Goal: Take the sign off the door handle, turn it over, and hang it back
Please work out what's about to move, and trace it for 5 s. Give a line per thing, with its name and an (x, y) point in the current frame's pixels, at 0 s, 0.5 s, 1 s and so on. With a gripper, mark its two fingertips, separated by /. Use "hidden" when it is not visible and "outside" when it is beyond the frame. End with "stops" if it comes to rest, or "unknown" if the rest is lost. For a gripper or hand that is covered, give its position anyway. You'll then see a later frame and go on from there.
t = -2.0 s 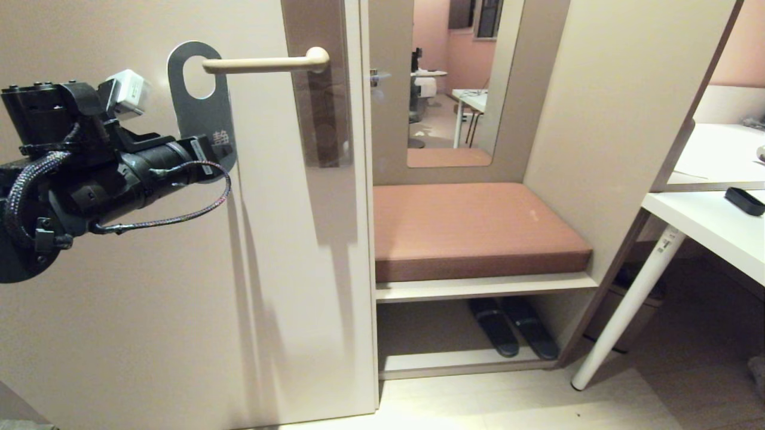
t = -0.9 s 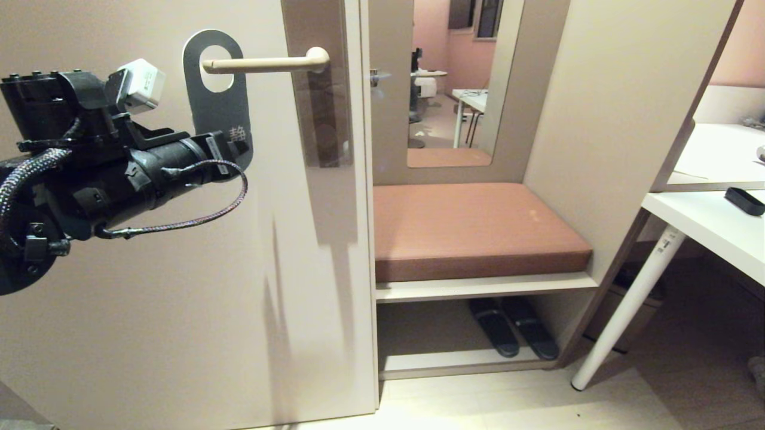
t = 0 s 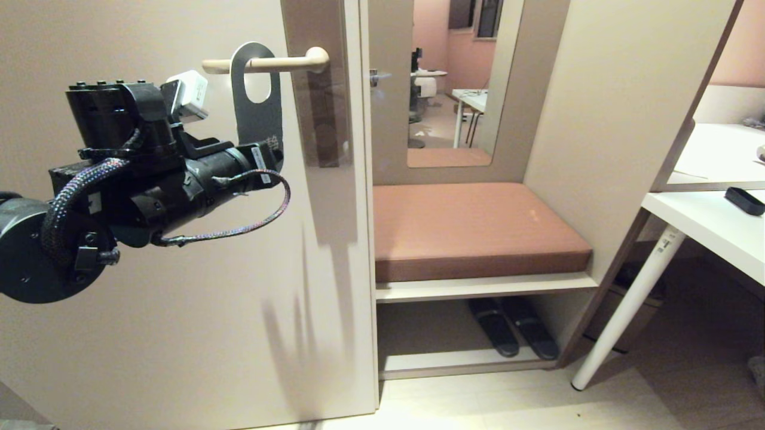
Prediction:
door hanger sign: (258, 112) (276, 100) (286, 98) (293, 101) (296, 108) (294, 111) (292, 114) stops
robot's left gripper: (270, 156)/(278, 155) (285, 145)/(293, 143) (296, 142)/(305, 141) (306, 148)/(315, 147) (310, 153)/(319, 152) (305, 155)/(327, 153) (293, 155)/(339, 150) (280, 152)/(336, 146) (253, 166)/(317, 162) (218, 167)/(289, 164) (200, 168)/(272, 166)

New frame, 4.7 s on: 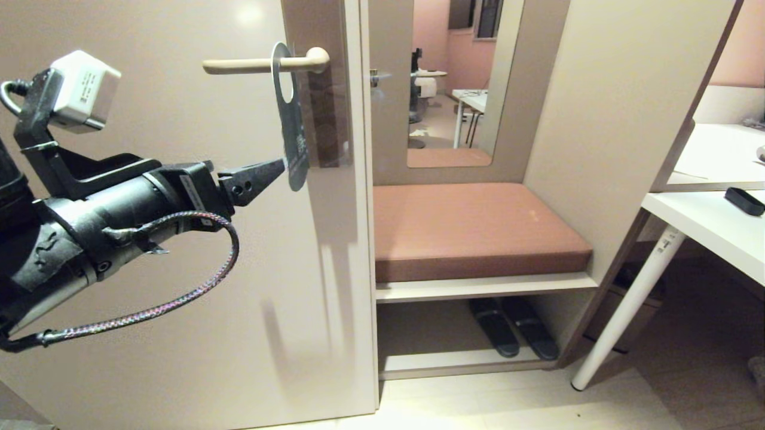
door hanger sign: (290, 116) (290, 116) (290, 116) (290, 116) (290, 116) (290, 116) (291, 116) (295, 115) (301, 113) (316, 115) (319, 112)
robot's left gripper: (208, 166)/(280, 164) (195, 173)/(268, 172) (194, 176)/(266, 178) (225, 180)/(233, 181) (237, 184)/(238, 184) (258, 160)/(260, 160) (280, 144)/(282, 144) (293, 143)/(294, 143) (300, 130)/(301, 130) (315, 130)/(317, 131) (329, 130)/(330, 130)

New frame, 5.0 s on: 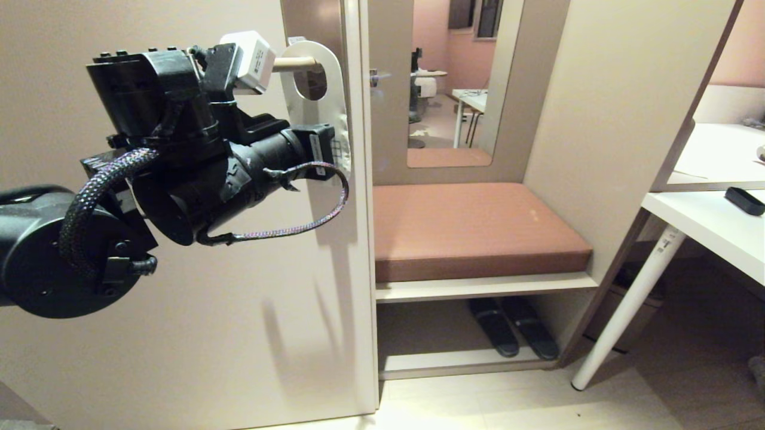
robot's left gripper: (329, 130)/(330, 130) (332, 127)/(333, 127) (336, 117)/(337, 117) (340, 119)/(342, 119) (341, 113)/(343, 113) (335, 112)/(337, 112) (308, 152)/(310, 152) (250, 169)/(251, 170) (225, 181)/(227, 181) (194, 236)/(196, 237) (109, 304)/(111, 304)

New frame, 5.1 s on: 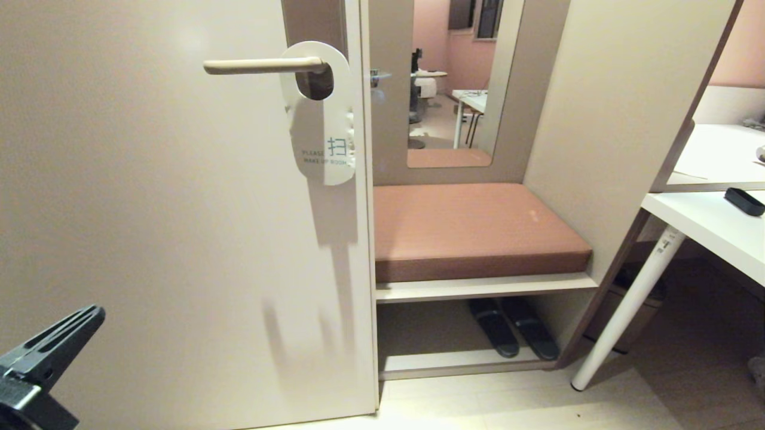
door hanger sign: (319, 113) (319, 113) (319, 113) (319, 113) (319, 113) (319, 113) (319, 113) (319, 113) (319, 113) (334, 113) (394, 113)
robot's left gripper: (97, 312)/(99, 313) (58, 392)/(60, 393) outside outside outside stops

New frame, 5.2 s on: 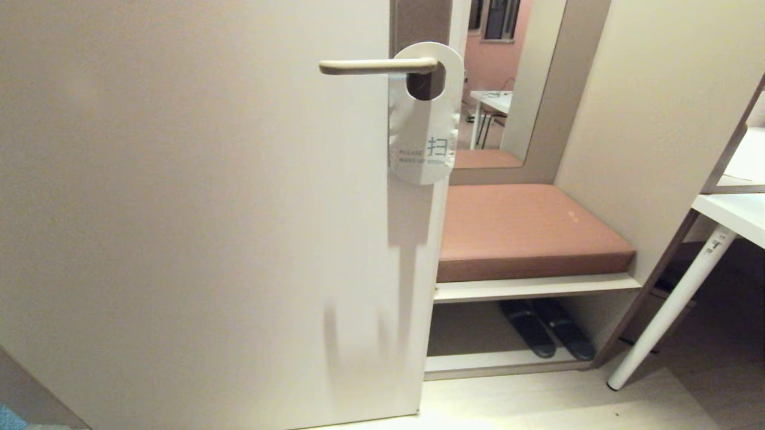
door hanger sign: (426, 113) (436, 113) (445, 113) stops
robot's right gripper: outside outside outside outside outside outside outside outside outside (749, 139)/(751, 139) (675, 125)/(677, 125)

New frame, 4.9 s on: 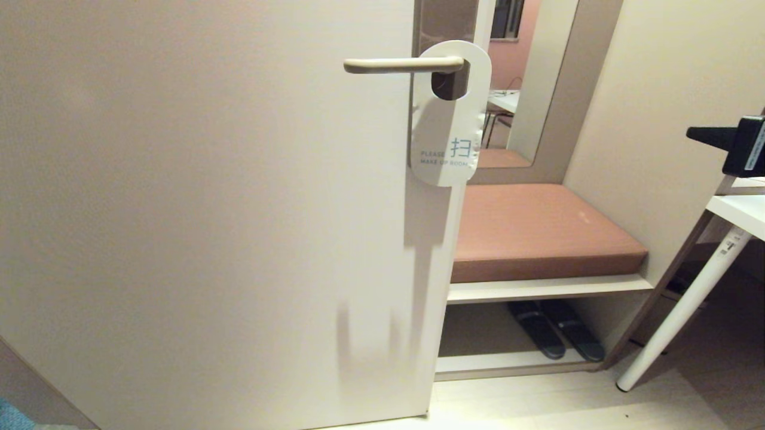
robot's right gripper: (686, 128)/(688, 128) (607, 133)/(607, 132) (558, 151)/(558, 151) (524, 138)/(524, 138) (510, 145)/(510, 145) (509, 152)/(507, 147) (505, 152)/(502, 141) (499, 154)/(494, 137) (484, 159)/(478, 139) (476, 156)/(471, 136) (463, 157)/(458, 138)

